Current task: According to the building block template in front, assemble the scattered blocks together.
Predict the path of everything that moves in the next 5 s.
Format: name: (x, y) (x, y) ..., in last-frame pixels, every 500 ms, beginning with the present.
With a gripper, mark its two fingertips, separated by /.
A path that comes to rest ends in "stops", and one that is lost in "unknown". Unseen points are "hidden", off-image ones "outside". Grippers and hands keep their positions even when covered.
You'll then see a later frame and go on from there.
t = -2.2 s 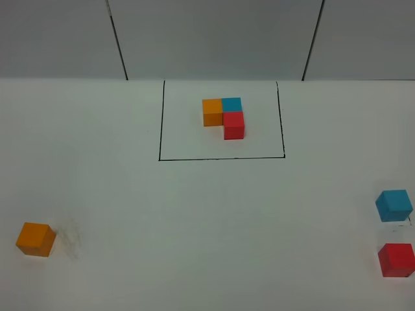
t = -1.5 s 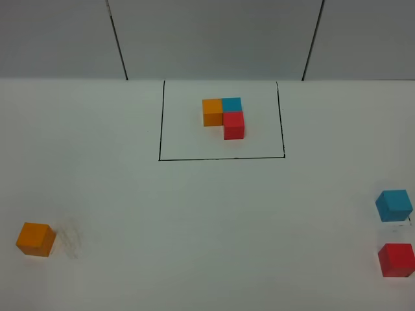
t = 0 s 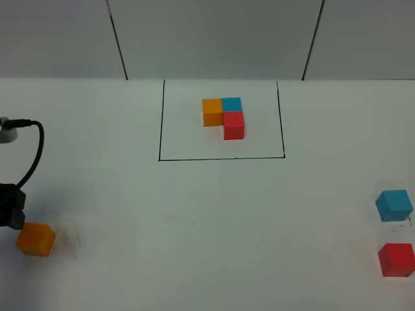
orange block: (36, 240) (36, 240) (36, 240) (36, 240) (36, 240) (104, 200) (184, 200) (201, 200) (204, 207) stops
left gripper: (19, 229)/(0, 229) (37, 238)/(0, 234) (52, 243)/(5, 240) (60, 246)/(12, 248) (54, 250)/(19, 251) (108, 217)/(99, 195) (181, 218)/(186, 193) (200, 219)/(203, 193) (203, 225)/(206, 198) (203, 228)/(206, 201) (192, 185)/(186, 161)

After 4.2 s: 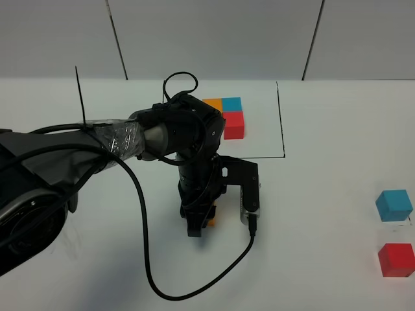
left gripper: (203, 227)/(206, 201) (202, 226)/(204, 199) (187, 166)/(178, 144) (172, 107)/(151, 89) (156, 48)/(124, 34) outside outside outside outside outside outside

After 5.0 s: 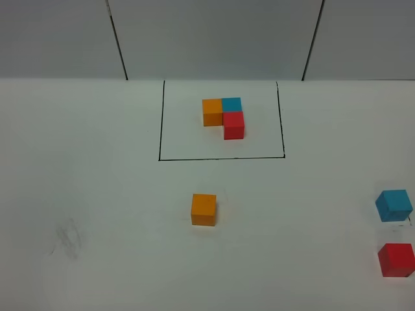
right gripper: outside outside outside outside outside outside (399, 181)/(414, 180) (398, 186)/(414, 185) (386, 198)/(414, 197) (372, 207)/(414, 205) (367, 213)/(414, 210)

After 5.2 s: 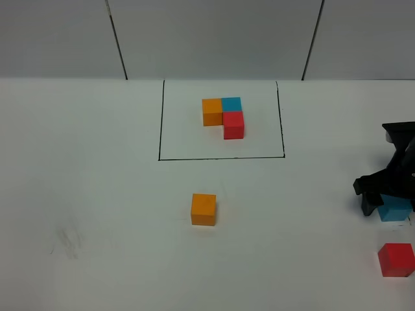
blue block: (394, 205) (361, 201) (327, 196) (292, 192) (259, 192) (242, 195) (232, 199) (231, 205) (228, 208) stops
right gripper: (367, 215)/(414, 211) (345, 213)/(374, 201) (322, 211)/(334, 191) (293, 208)/(294, 184) (261, 207)/(259, 184) (243, 212)/(243, 187) (233, 216)/(233, 191) (232, 221)/(232, 197) (230, 224)/(230, 200) stops

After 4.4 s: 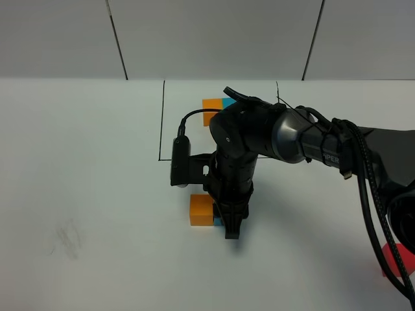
red block: (397, 260) (397, 260) (397, 260) (397, 260) (397, 260) (397, 260) (397, 260) (397, 260) (398, 252) (398, 241) (343, 265)
right gripper: (228, 226)/(228, 201) (229, 227)/(229, 202) (231, 228)/(231, 203) (278, 226)/(276, 202) (368, 221)/(362, 200) (403, 260)/(413, 252) (382, 267)/(414, 262) (368, 269)/(414, 266) (379, 263)/(414, 258) (388, 255)/(413, 249) (331, 275)/(358, 275)

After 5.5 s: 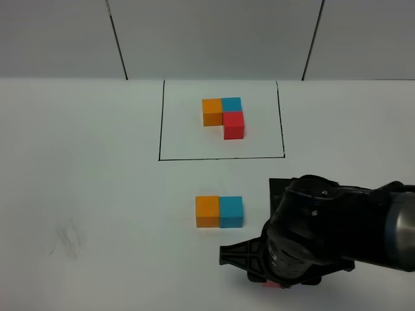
red block: (275, 269) (235, 263) (232, 249) (225, 244) (224, 245) (227, 240) (229, 236) stops
right gripper: (259, 279)/(290, 281) (218, 271)/(251, 268) (215, 259)/(248, 255) (210, 255)/(241, 252) (209, 256)/(240, 253) (211, 252)/(242, 249) (214, 248)/(245, 247) stops

